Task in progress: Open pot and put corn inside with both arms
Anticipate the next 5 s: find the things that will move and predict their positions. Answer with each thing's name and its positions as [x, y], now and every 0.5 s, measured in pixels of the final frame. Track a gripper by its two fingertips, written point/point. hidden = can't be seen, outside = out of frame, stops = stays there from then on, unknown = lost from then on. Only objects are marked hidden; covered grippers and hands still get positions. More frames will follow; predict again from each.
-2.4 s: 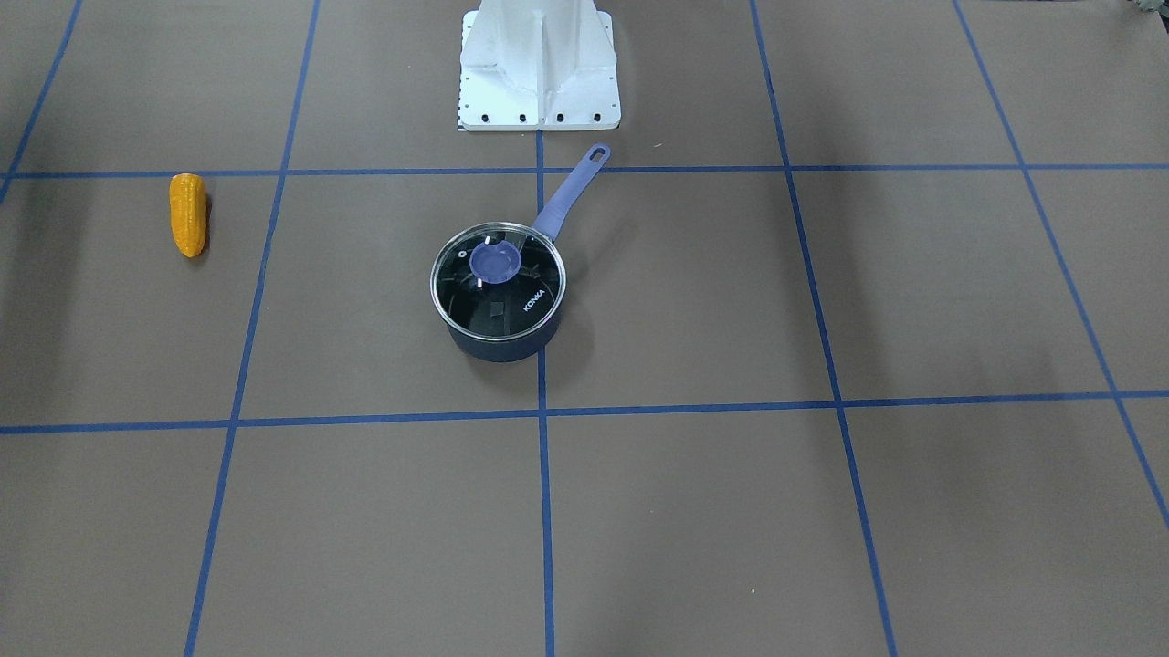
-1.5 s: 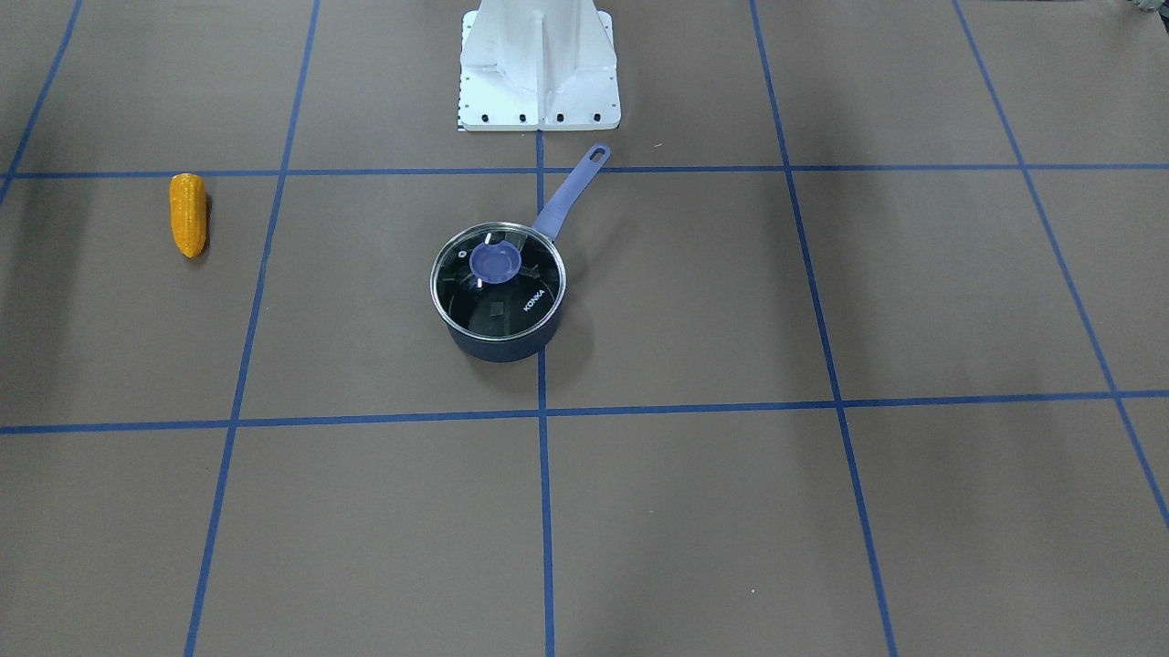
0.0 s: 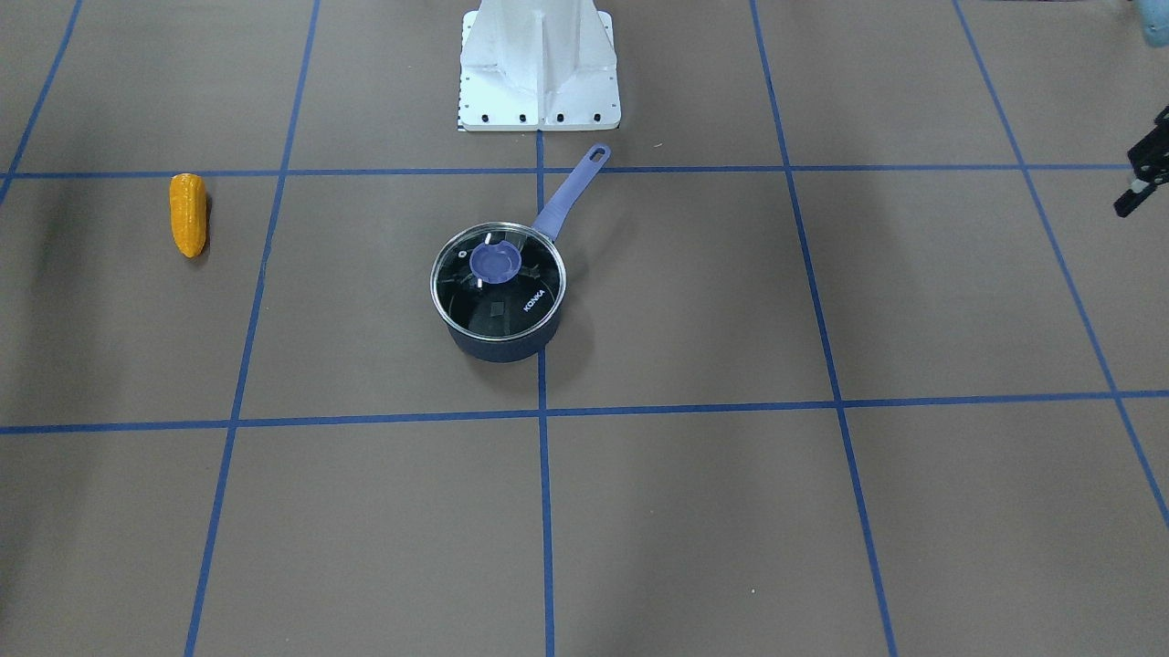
glass lid with blue knob: [499, 279] [499, 279] [499, 279] [499, 279] [499, 279] [499, 279] [499, 279] [499, 279] [509, 277] [519, 275] [565, 278]
robot's left gripper: outside/[1122, 215] [961, 255]/[883, 236] [730, 231]/[654, 224] [578, 237]/[504, 245] [526, 249]/[455, 266] [531, 253]/[461, 267] [531, 260]/[461, 266] [531, 260]/[463, 265] [519, 262]/[470, 265] [515, 254]/[466, 255] [581, 256]/[530, 251]

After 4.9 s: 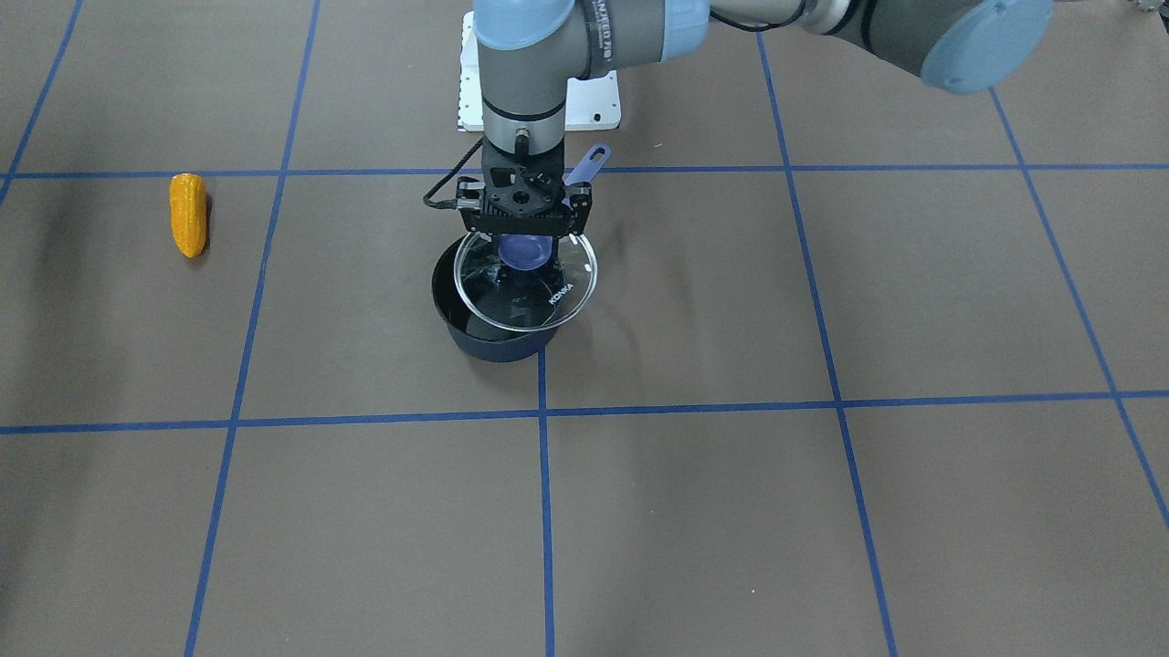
glass lid with blue knob: [526, 274] [663, 287] [827, 267] [919, 247] [968, 238] [980, 240] [980, 244] stops
robot's left gripper: [549, 253]/[498, 250] [687, 271]/[636, 260] [858, 258]/[809, 240] [967, 236]/[922, 215] [1001, 234]/[960, 213] [1009, 233]/[970, 214] [1010, 238]/[971, 219] [1010, 246]/[966, 225] [1015, 251]/[960, 224] [1117, 260]/[1052, 240] outside/[1150, 231]
robot's right gripper: outside outside outside outside outside outside outside outside outside [17, 264]/outside [87, 231]/[14, 241]

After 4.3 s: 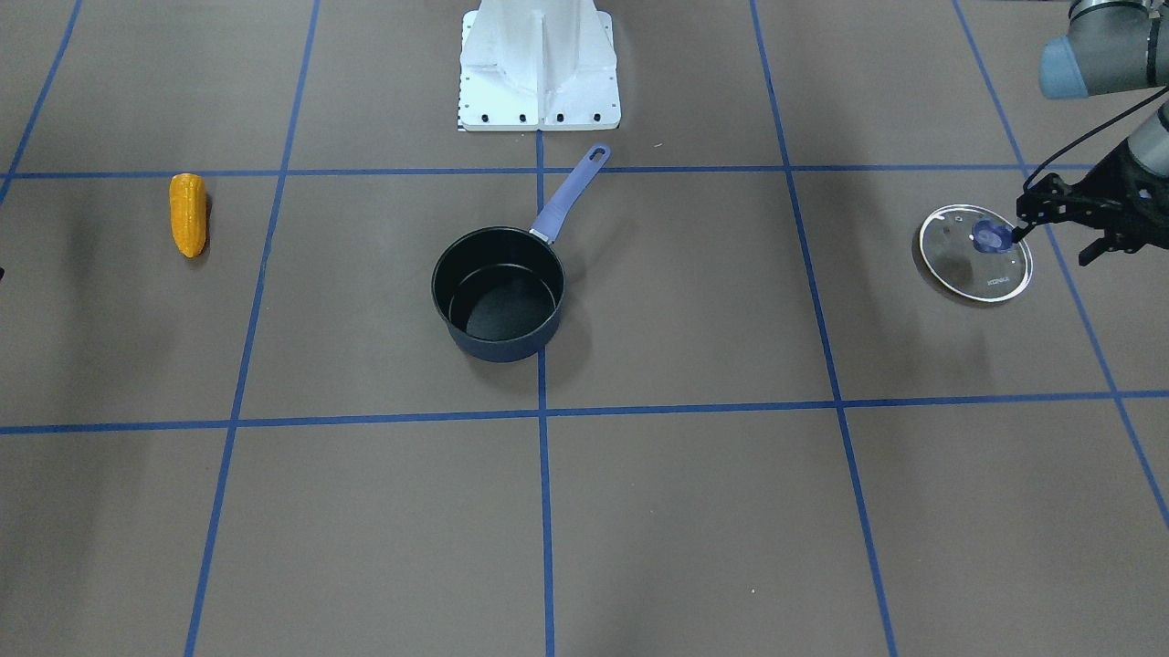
yellow corn cob: [188, 214] [188, 214] [188, 214] [188, 214] [189, 216] [189, 218] [218, 228] [303, 254] [389, 280] [449, 294] [493, 301]
robot's left gripper: [1071, 261]/[1010, 239] outside/[1120, 235] outside outside outside outside stops
robot's right gripper: outside [59, 238]/outside [142, 226]/[74, 232] [209, 220]/[144, 223] [224, 214]/[167, 218] [212, 219]/[185, 221] [225, 228]/[200, 231] [305, 267]/[277, 270] [409, 284]/[380, 284] [489, 304]/[461, 300] [515, 308]/[462, 299]

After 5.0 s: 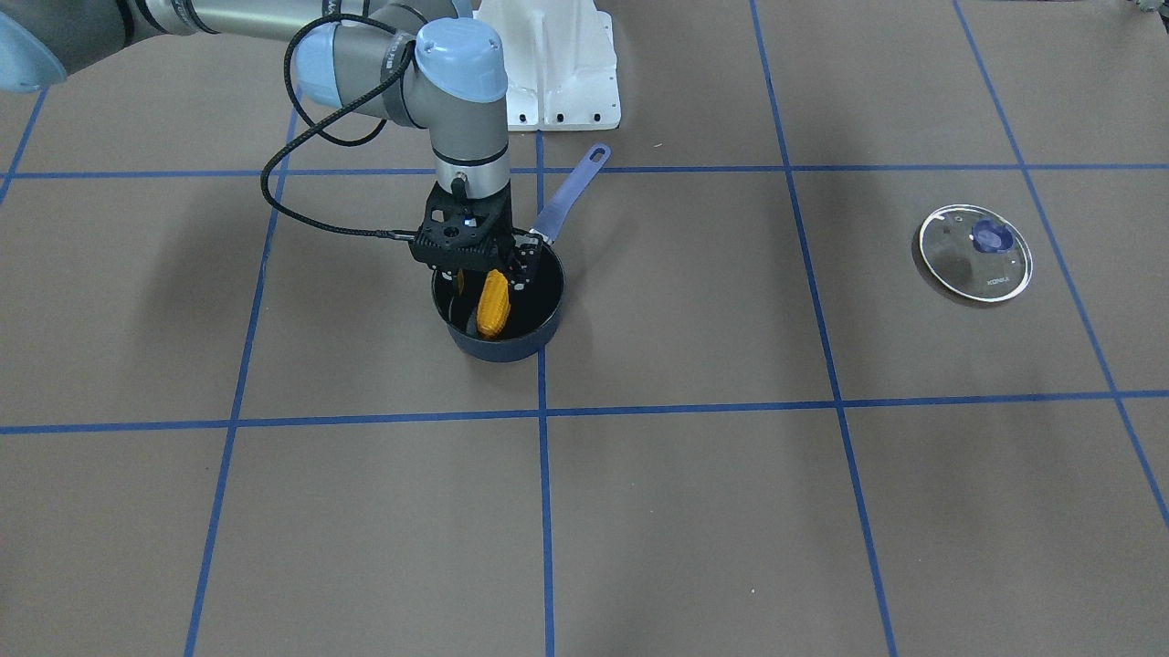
robot's right gripper: [515, 308]/[463, 299] [462, 310]/[393, 298] [311, 350]/[229, 346] [50, 381]/outside outside outside outside stops

